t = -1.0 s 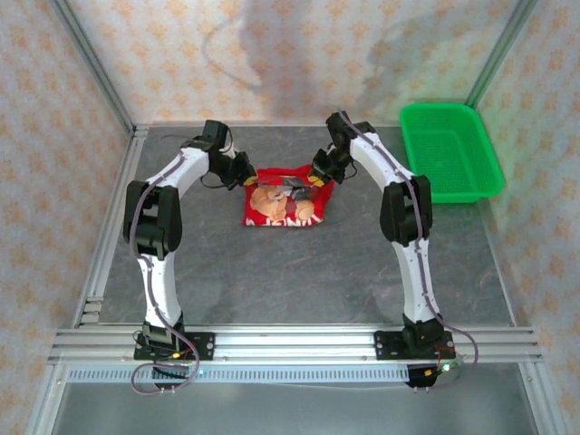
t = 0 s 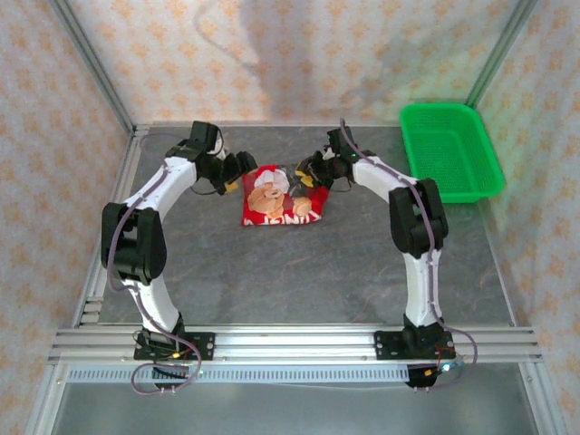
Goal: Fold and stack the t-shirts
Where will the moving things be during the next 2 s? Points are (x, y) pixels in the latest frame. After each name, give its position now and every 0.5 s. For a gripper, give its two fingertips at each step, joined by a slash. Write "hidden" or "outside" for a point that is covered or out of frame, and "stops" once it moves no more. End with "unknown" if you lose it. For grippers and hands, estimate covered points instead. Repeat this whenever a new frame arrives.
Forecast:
robot's left gripper: (237, 183)/(255, 169) (213, 179)/(236, 168) (150, 188)/(185, 175) (147, 225)/(180, 212) (160, 216)/(191, 207)
robot's right gripper: (297, 173)/(302, 179) (303, 155)/(307, 166) (335, 121)/(343, 144) (399, 223)/(428, 238) (398, 212)/(429, 222)

